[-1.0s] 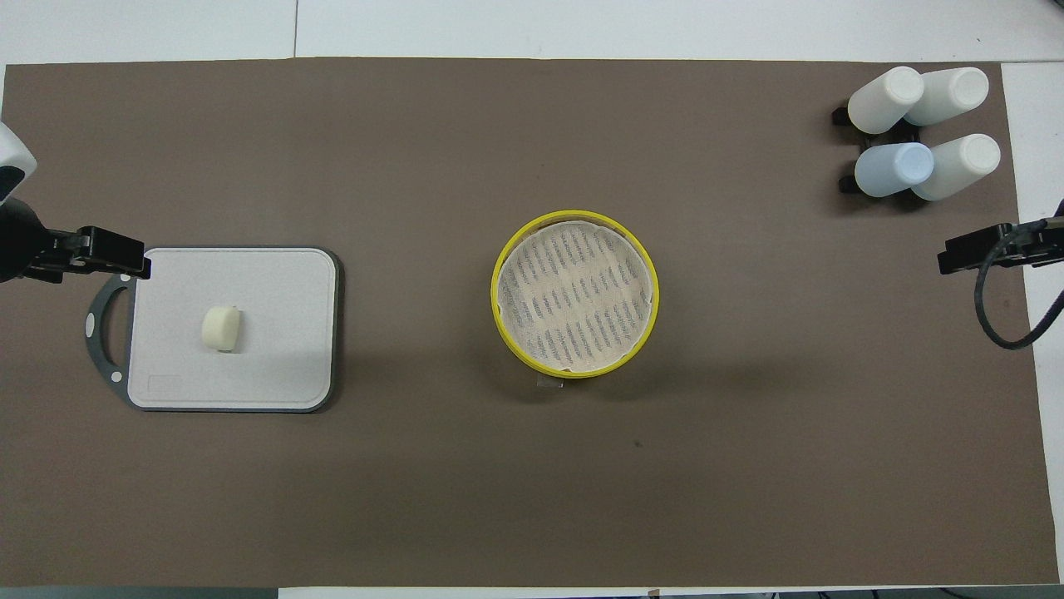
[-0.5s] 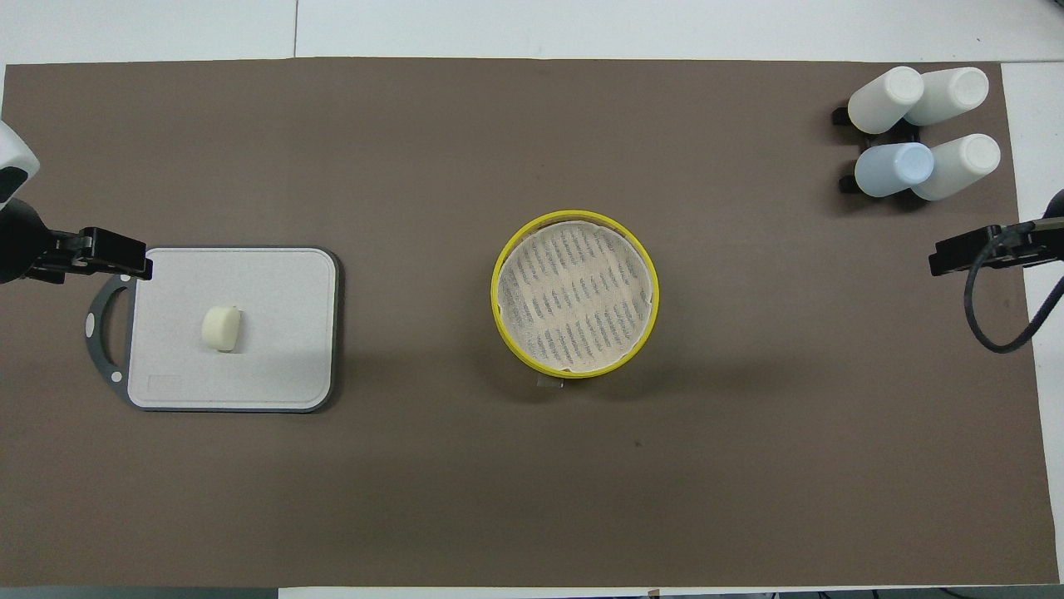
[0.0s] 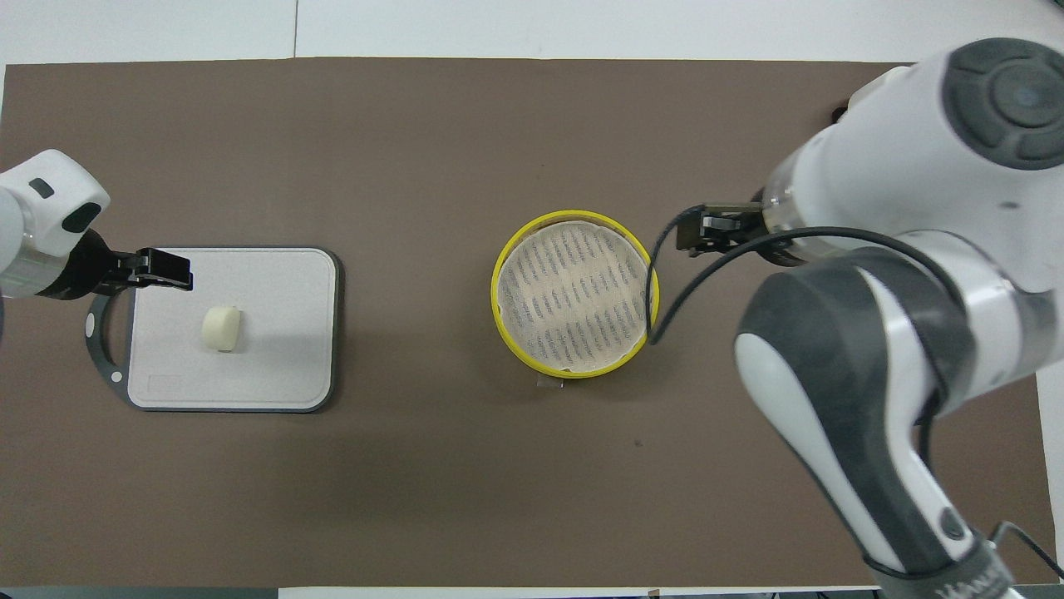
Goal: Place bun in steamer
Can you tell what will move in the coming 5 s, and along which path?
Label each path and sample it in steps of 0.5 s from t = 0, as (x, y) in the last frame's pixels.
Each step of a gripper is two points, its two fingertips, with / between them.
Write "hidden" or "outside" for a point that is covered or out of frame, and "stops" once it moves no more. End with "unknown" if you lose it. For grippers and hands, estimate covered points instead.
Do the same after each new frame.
white bun: (221, 328) (221, 328) (221, 328) (221, 328) (217, 323) (244, 300) (365, 264) (500, 283) hidden hidden (574, 304)
yellow-rimmed steamer lid: (575, 295) (575, 295) (575, 295) (575, 295) (576, 294) (634, 261) (816, 156) (925, 155) (929, 171) (925, 180) (873, 196)
robot's left gripper: (185, 281)/(113, 286) (218, 314)/(155, 317) (238, 316)/(178, 318) (247, 320)/(191, 321) (234, 322)/(213, 323) (229, 280)/(206, 282) (370, 249)/(345, 256) (544, 275)/(521, 283) (573, 283)/(550, 292) (592, 293)/(560, 306) (532, 230)/(475, 263)
robot's right gripper: (774, 253)/(693, 248) (588, 276)/(518, 263) (532, 292)/(469, 281) (523, 291)/(463, 288) (506, 298)/(482, 297) (518, 278)/(512, 278) (724, 176)/(717, 177) (866, 162)/(859, 162) (854, 182)/(847, 183) (851, 190)/(844, 191) (830, 189)/(823, 190)

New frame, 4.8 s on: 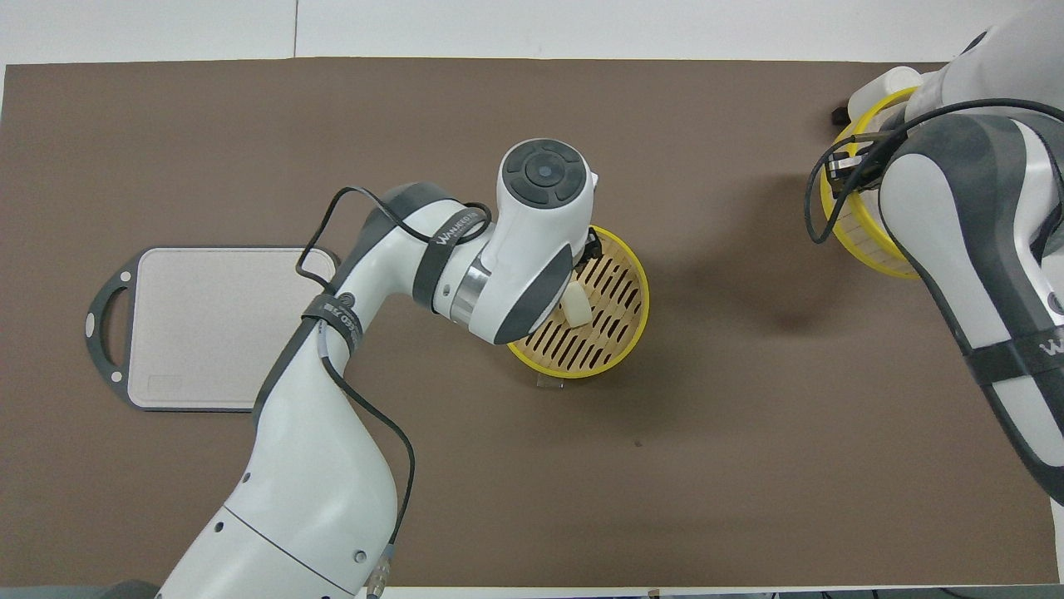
yellow-rimmed steamer lid: (918, 181) (790, 223) (663, 264) (589, 287) (581, 288) stops
robot's left gripper: (581, 271)/(525, 297) (379, 180)/(316, 222) (189, 226)/(111, 254) (128, 278)/(45, 294) (136, 293)/(51, 305) (134, 293)/(48, 304) (126, 284)/(40, 292) (127, 280)/(41, 288) stops
robot's right gripper: (842, 191)/(836, 191) (736, 196)/(729, 195) (547, 264)/(541, 263) (513, 267)/(507, 265) (499, 270)/(493, 268) (500, 266)/(495, 264) (500, 267)/(495, 265) (501, 269)/(495, 267) (503, 274)/(497, 272) (524, 277)/(487, 265) (775, 206)/(696, 205)

